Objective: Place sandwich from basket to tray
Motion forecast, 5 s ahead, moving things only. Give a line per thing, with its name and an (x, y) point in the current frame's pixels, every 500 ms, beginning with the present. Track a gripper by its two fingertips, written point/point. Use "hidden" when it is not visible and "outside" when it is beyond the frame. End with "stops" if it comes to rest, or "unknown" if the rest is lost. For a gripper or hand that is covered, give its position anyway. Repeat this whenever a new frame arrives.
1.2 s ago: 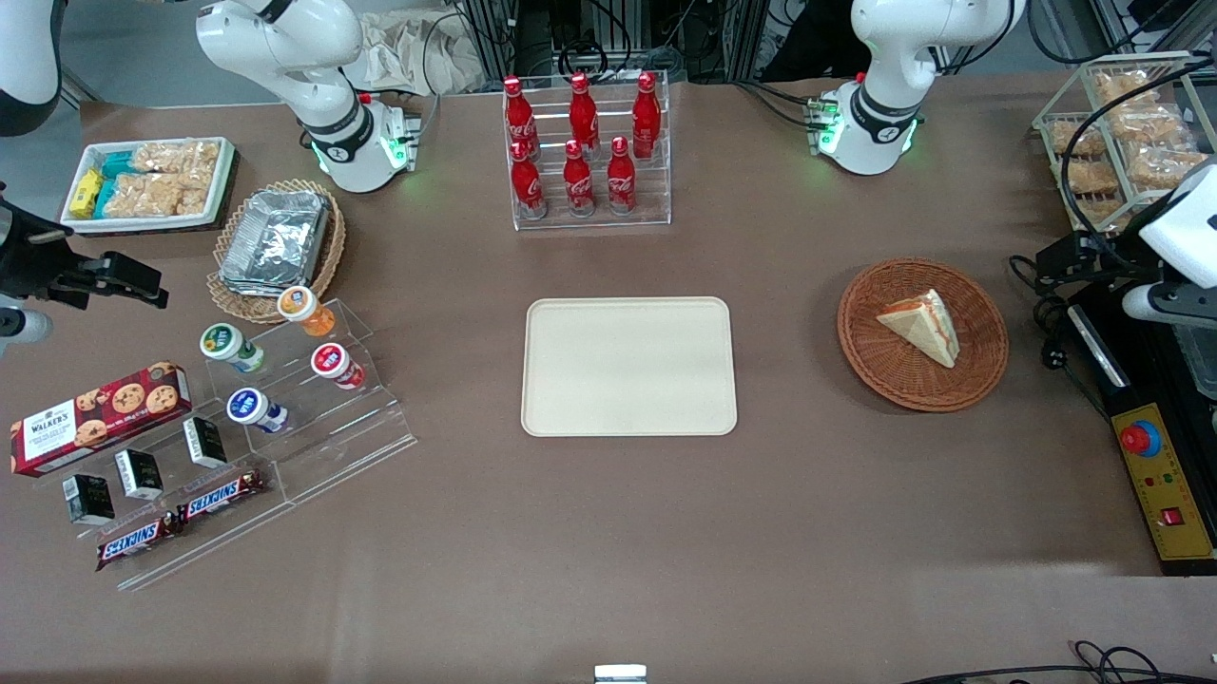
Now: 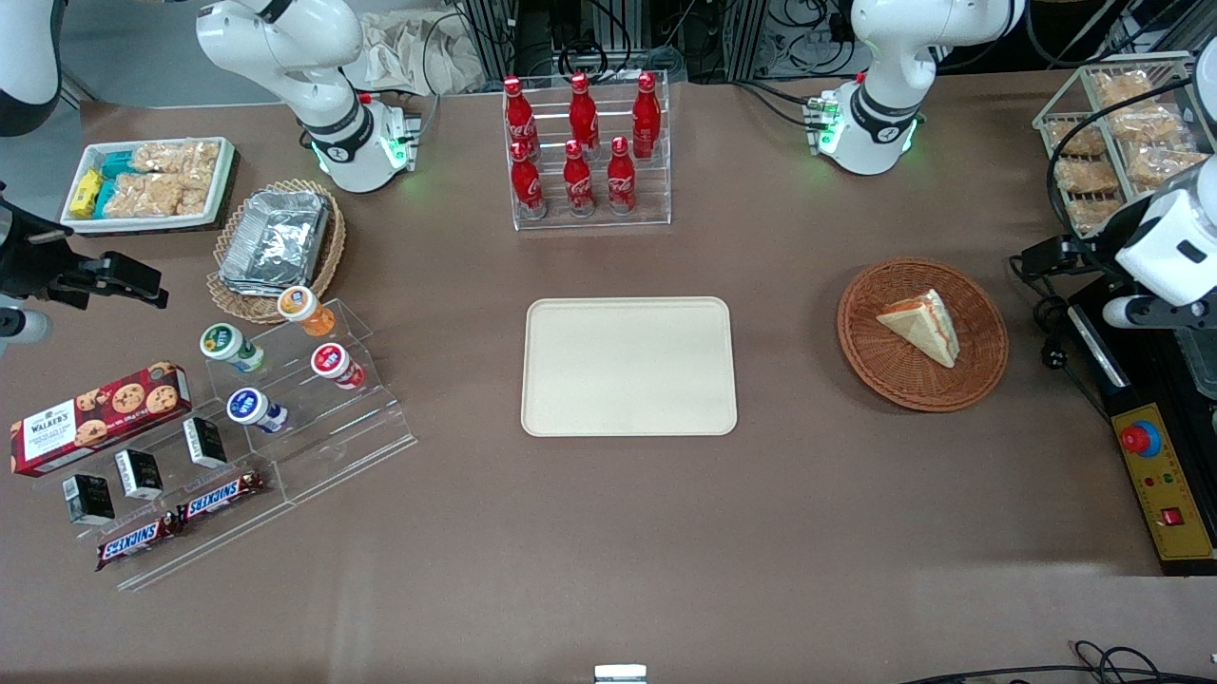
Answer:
triangular sandwich: (922, 327) (922, 327) (922, 327) (922, 327) (922, 327) (922, 327) (933, 323) (944, 319) (923, 314) (830, 336) (782, 346)
gripper: (1027, 275)/(1101, 274) (990, 288)/(1049, 266) (959, 304)/(998, 267) (929, 315)/(959, 277) (912, 327)/(939, 291) (905, 329)/(929, 297) (914, 326)/(925, 311) (932, 309)/(942, 296) (910, 297)/(925, 286) (811, 306)/(830, 300) (728, 319)/(748, 317)

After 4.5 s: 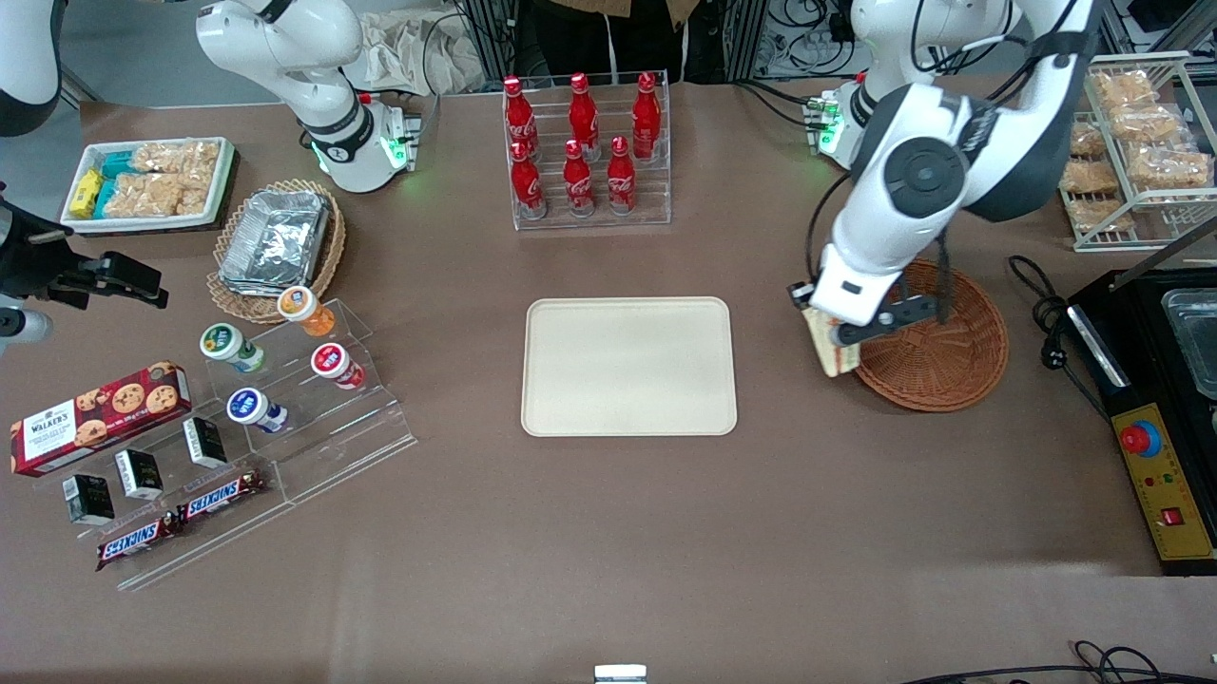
triangular sandwich: (831, 336) (783, 346) (735, 355) (707, 361) stops
gripper: (813, 306)/(832, 300) (729, 319)/(749, 316) (701, 339)/(719, 337) (694, 339)/(711, 337) (696, 340)/(717, 338) (687, 348)/(736, 340) (709, 348)/(764, 335) (758, 354)/(817, 340) (857, 352)/(922, 344) (984, 327)/(1057, 327) (1050, 301)/(1131, 302)

